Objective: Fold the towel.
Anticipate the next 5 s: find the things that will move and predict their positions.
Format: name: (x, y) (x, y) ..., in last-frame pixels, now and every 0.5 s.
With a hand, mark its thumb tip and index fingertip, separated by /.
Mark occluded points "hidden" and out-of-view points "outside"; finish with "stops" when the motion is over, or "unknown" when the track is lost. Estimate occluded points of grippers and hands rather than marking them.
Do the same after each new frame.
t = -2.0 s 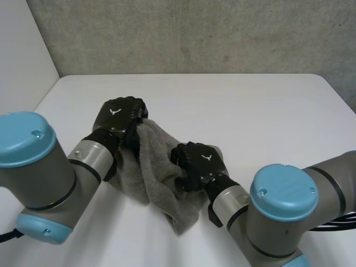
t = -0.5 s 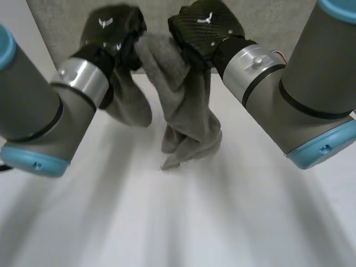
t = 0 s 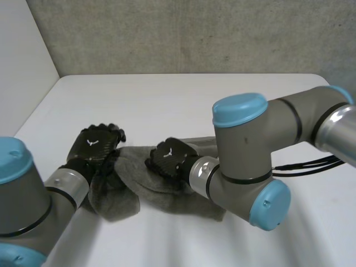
gray towel: (153, 177) (153, 177) (153, 177) (153, 177) (148, 170) (137, 99) (137, 36) (175, 138) (175, 146) stops
left hand: (111, 167)/(123, 141) (124, 153)/(134, 122) (142, 157)/(152, 132) (145, 163)/(156, 145) (138, 139)/(147, 125) outside outside (92, 155)/(93, 141) (88, 165)/(92, 146) (88, 158)/(90, 141) (87, 152)/(88, 136)
right hand: (162, 179)/(148, 166) (205, 191)/(187, 162) (228, 207)/(211, 175) (225, 207)/(210, 183) (221, 183)/(205, 164) outside outside (227, 161)/(207, 148) (239, 177)/(215, 154) (242, 179)/(221, 158) (245, 181)/(228, 162)

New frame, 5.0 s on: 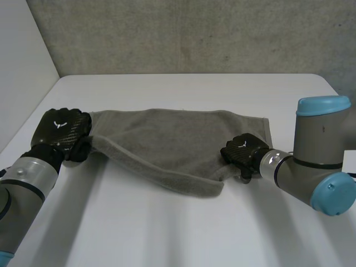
gray towel: (175, 147) (177, 152) (178, 154) (178, 154) (176, 153) (172, 151) (166, 145) (166, 84) (166, 45) (164, 87) (162, 121)
left hand: (87, 152)/(88, 136) (86, 147)/(86, 132) (89, 154)/(90, 139) (88, 153)/(90, 138) (84, 145)/(85, 130) (85, 138)/(85, 123) (77, 132)/(76, 117) outside outside outside (79, 152)/(87, 134)
right hand: (245, 181)/(228, 162) (252, 164)/(237, 153) (242, 151)/(222, 136) (238, 145)/(218, 120) (241, 166)/(227, 143) (231, 173)/(221, 152) (234, 140)/(222, 121) outside outside outside (245, 148)/(226, 130)

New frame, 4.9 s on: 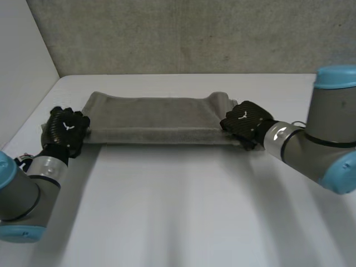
gray towel: (161, 120) (165, 127) (169, 133) (174, 140) (174, 140) (174, 140) (174, 140) (174, 140) (175, 141) (175, 141) (178, 130)
left hand: (79, 149)/(87, 132) (78, 166)/(89, 144) (77, 183)/(91, 156) (76, 200)/(93, 169) (78, 190)/(91, 167) (80, 180)/(89, 165) (76, 177)/(86, 164) (74, 173)/(81, 161) (72, 170)/(78, 159) (72, 171)/(78, 160) (58, 145)/(67, 133)
right hand: (244, 146)/(224, 129) (250, 153)/(233, 136) (256, 159)/(242, 144) (262, 166)/(251, 151) (262, 165)/(251, 149) (262, 164)/(251, 148) (263, 165)/(251, 150) (275, 163)/(263, 149) (284, 163)/(272, 149) (282, 170)/(266, 151) (305, 129)/(294, 117)

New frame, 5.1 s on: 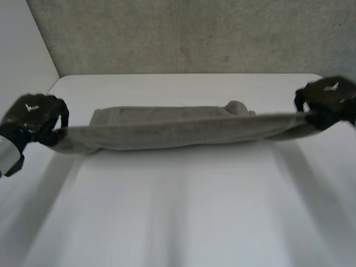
gray towel: (178, 128) (197, 126) (195, 162) (197, 159) (180, 55) (172, 79) (175, 128) (179, 138) (183, 147) (184, 147) (185, 144)
left hand: (56, 140)/(65, 127) (41, 126)/(52, 109) (67, 132)/(77, 118) (92, 125)/(98, 114) outside (84, 140)/(90, 129) (83, 138)/(88, 126) (80, 134)/(86, 123) (78, 130)/(84, 119) (81, 133)/(86, 112) (86, 136)/(90, 104)
right hand: (310, 121)/(300, 110) (349, 98)/(329, 75) (324, 157)/(303, 139) (308, 149)/(293, 133) outside (263, 136)/(251, 123) (268, 135)/(255, 123) (277, 134)/(263, 122) (286, 133)/(270, 121) (282, 136)/(265, 116) (275, 140)/(258, 110)

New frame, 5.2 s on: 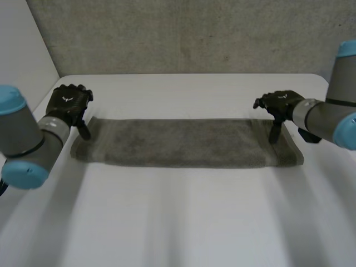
gray towel: (186, 143) (200, 143) (215, 144) (228, 147) (216, 151) (207, 150) (199, 149) (188, 149) (189, 154) stops
left hand: (88, 138)/(91, 101) (89, 142)/(91, 103) (90, 147)/(92, 106) (90, 147)/(91, 106) (91, 149)/(93, 108) (95, 145)/(97, 104) (99, 140)/(102, 98) (119, 119)/(121, 74) (156, 127)/(155, 85) (171, 167)/(169, 130) (149, 153)/(149, 109)
right hand: (273, 142)/(255, 107) (298, 143)/(285, 116) (323, 145)/(315, 126) (243, 121)/(233, 101) (179, 130)/(168, 108) (189, 132)/(177, 110) (210, 130)/(196, 108) (192, 151)/(171, 126) (215, 153)/(193, 114) (224, 149)/(216, 104) (240, 140)/(232, 92)

